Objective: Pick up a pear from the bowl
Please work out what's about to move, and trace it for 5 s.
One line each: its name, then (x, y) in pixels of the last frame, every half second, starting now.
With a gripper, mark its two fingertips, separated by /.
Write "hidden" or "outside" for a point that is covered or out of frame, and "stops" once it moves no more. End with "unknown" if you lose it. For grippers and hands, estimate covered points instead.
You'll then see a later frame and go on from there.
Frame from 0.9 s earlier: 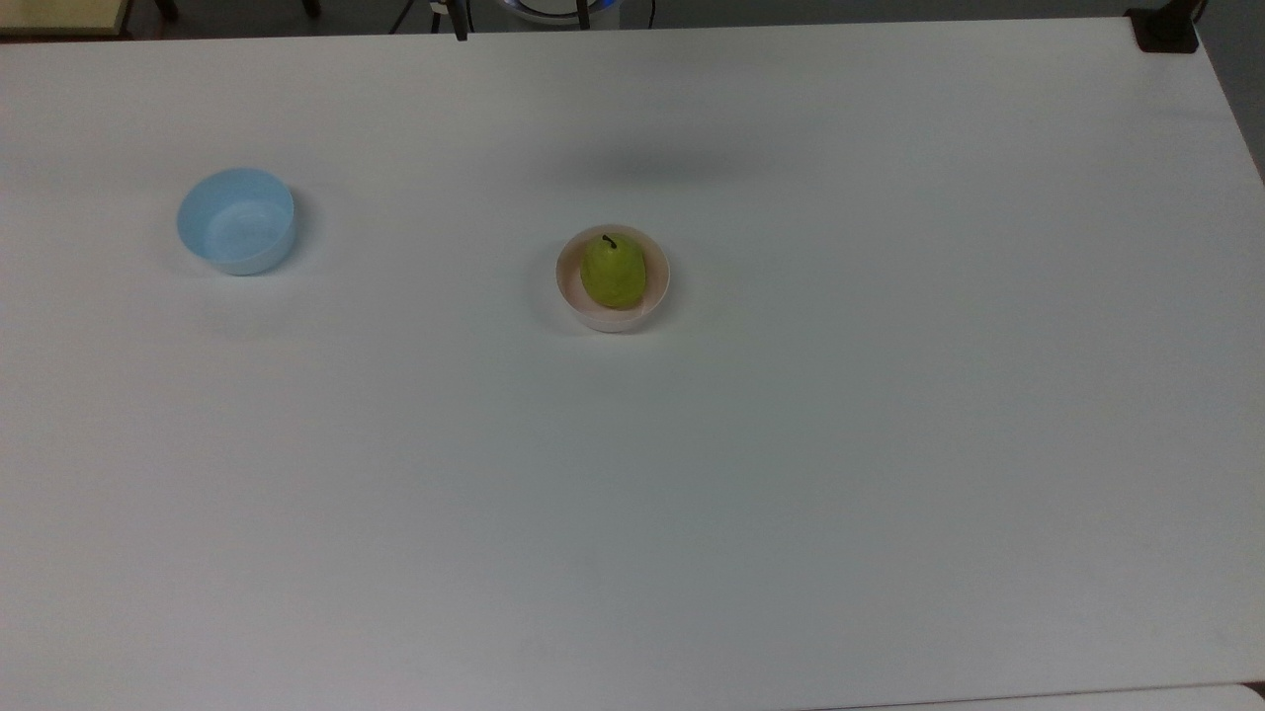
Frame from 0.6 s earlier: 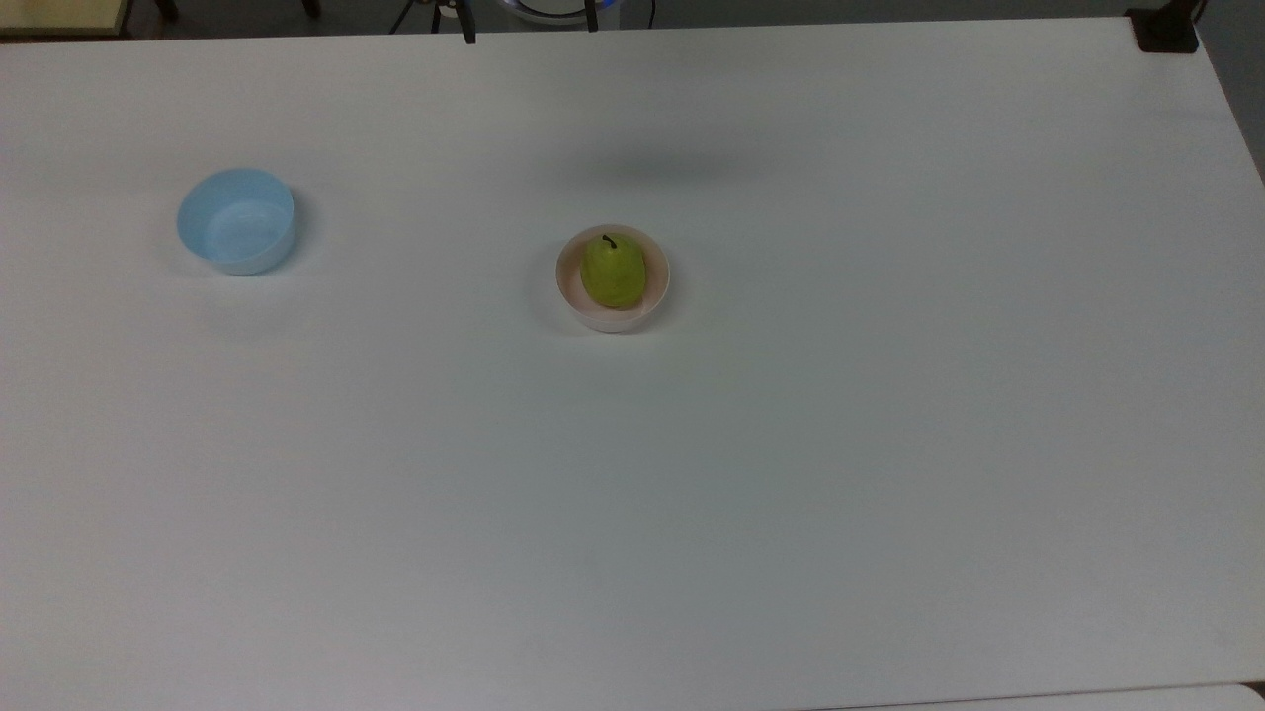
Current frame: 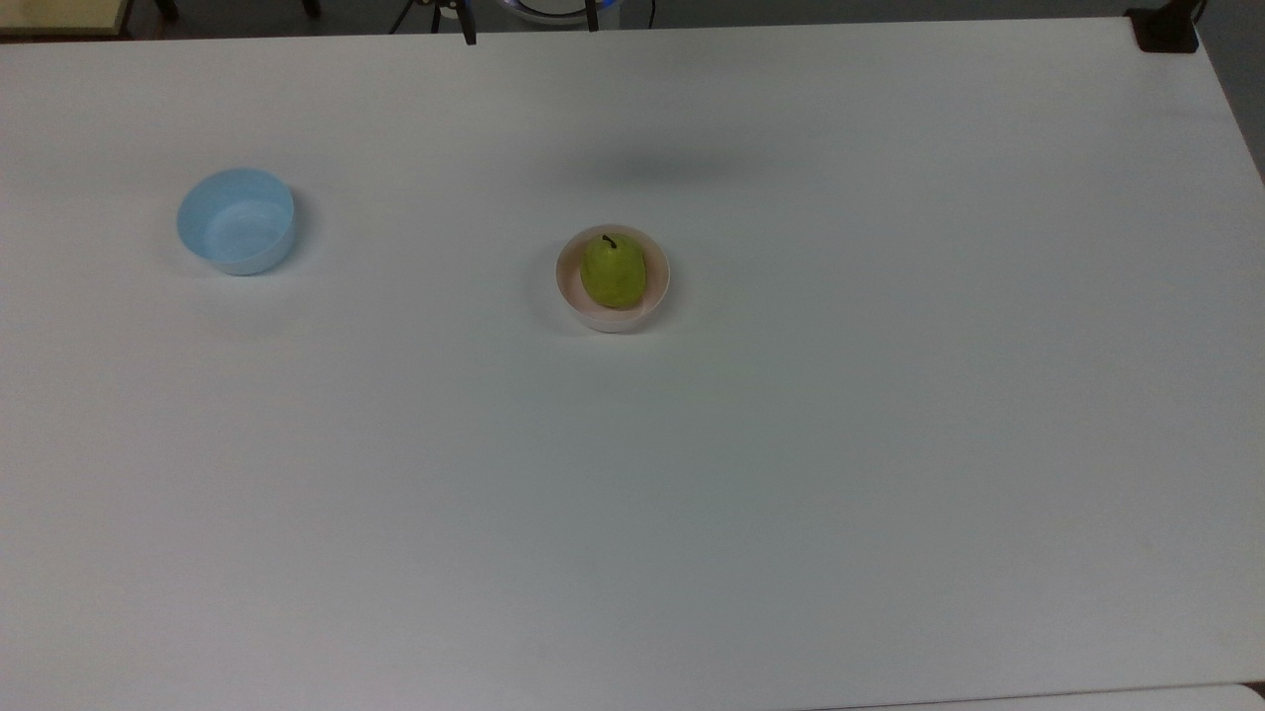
green pear: (613, 271) (613, 271) (613, 271) (613, 271) (617, 271) (620, 265) (617, 224) (521, 208) (441, 262) (377, 316) (363, 342)
robot gripper: (470, 43)/(593, 30) (514, 123)/(620, 92) (546, 220)/(640, 188) (566, 272)/(654, 247) (584, 281)/(655, 264) (595, 277)/(654, 267) (589, 238)/(652, 226) (487, 220)/(558, 212) (406, 276)/(474, 266) (343, 331)/(407, 320) (328, 354)/(391, 347)

